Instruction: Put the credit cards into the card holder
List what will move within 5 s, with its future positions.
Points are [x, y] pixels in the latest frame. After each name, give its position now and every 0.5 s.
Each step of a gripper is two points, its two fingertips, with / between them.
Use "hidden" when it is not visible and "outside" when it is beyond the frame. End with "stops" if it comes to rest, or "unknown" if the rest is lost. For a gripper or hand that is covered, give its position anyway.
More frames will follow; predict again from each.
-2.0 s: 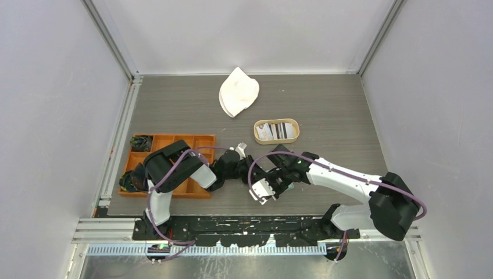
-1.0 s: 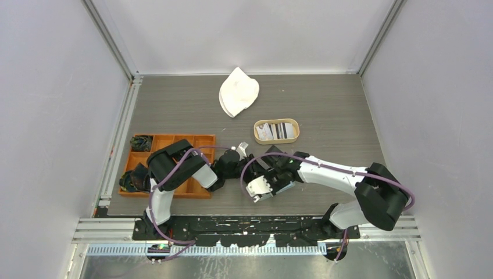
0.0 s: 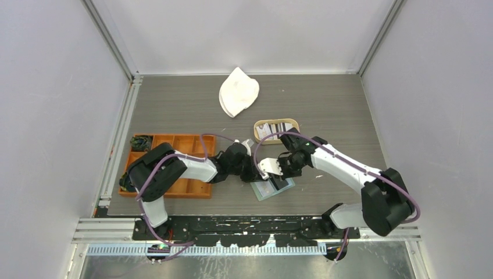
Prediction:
green card holder: [272, 185] [273, 185] [277, 182] [273, 181] [272, 179] [266, 171] stops
dark credit card: [279, 182] [280, 182] [284, 180] [280, 179] [280, 179] hidden [272, 168] stops
robot's left gripper: [266, 180]/[267, 179] [272, 181]/[272, 180] [276, 178]/[277, 177] [264, 166]/[269, 167] [250, 169]/[259, 170] [237, 168]/[248, 170] [243, 171]/[250, 172] [255, 171]/[259, 171] [265, 169]/[267, 169] stops
robot's right gripper: [284, 176]/[284, 175] [288, 181]/[288, 180] [287, 182]/[286, 181] [294, 184]/[292, 174] [293, 191]/[290, 185] [284, 176]/[283, 172] [271, 162]/[276, 153] [272, 168]/[280, 164] stops

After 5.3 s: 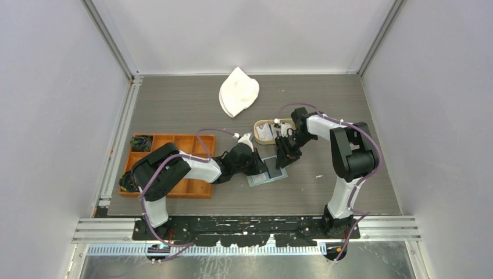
robot's right gripper: [277, 167]/[281, 167] [277, 166]/[279, 166] [274, 167]/[277, 168] [275, 165]/[277, 166] [275, 165]/[276, 165] [274, 166]/[275, 167] [272, 168]/[273, 168] [269, 169]/[271, 170] stops

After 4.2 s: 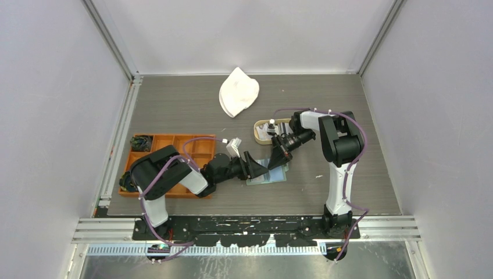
robot's left gripper: [261, 170]/[268, 169] [262, 170]/[269, 169] [263, 173]/[271, 172] [262, 173]/[269, 172] [262, 173]/[269, 172] [261, 172]/[268, 172] [261, 172]/[267, 172] [260, 172]/[266, 172] [260, 172]/[266, 172] [255, 168]/[263, 169] [232, 156]/[249, 165]
robot's right gripper: [268, 168]/[269, 169] [268, 168]/[268, 169] [267, 168]/[268, 169] [267, 168]/[268, 169] [268, 168]/[270, 168] [269, 168]/[270, 168] [270, 167]/[272, 168] [273, 161]/[275, 160] [269, 165]/[269, 164] [265, 169]/[265, 168] [272, 138]/[287, 122]

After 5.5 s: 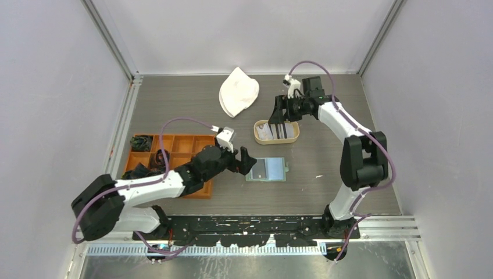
robot's left gripper: [238, 151]/[255, 158] [247, 133]/[261, 135] [250, 133]/[262, 132] [255, 135]/[260, 135] [256, 139]/[260, 138] [257, 141]/[261, 141] [253, 133]/[260, 134] stops
robot's right gripper: [270, 122]/[281, 120] [269, 131]/[277, 131] [267, 132]/[273, 132] [262, 131]/[266, 132] [264, 132]/[267, 133] [265, 132]/[265, 132] [269, 126]/[269, 126] [269, 126]/[269, 126] [265, 131]/[267, 131] stops

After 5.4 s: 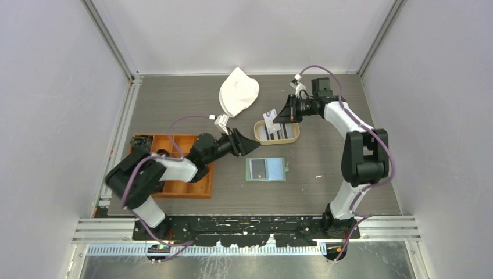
white credit card: [271, 121] [267, 130] [254, 145] [252, 154] [253, 164] [259, 171] [266, 158] [273, 160] [273, 163] stops
robot's left gripper: [255, 142]/[261, 143] [239, 155]/[248, 167] [244, 157]/[252, 167] [253, 158]/[253, 159] [252, 171]/[252, 171] [256, 179]/[256, 179] [236, 176]/[247, 179] [239, 174]/[252, 172] [238, 176]/[250, 172] [246, 174]/[256, 170] [248, 173]/[255, 171]
robot's right gripper: [274, 122]/[274, 122] [270, 131]/[270, 131] [257, 145]/[257, 145] [256, 154]/[256, 153] [264, 165]/[263, 150] [262, 164]/[262, 164] [277, 146]/[277, 146] [280, 151]/[280, 151] [281, 156]/[281, 156] [281, 159]/[281, 159] [278, 160]/[278, 160]

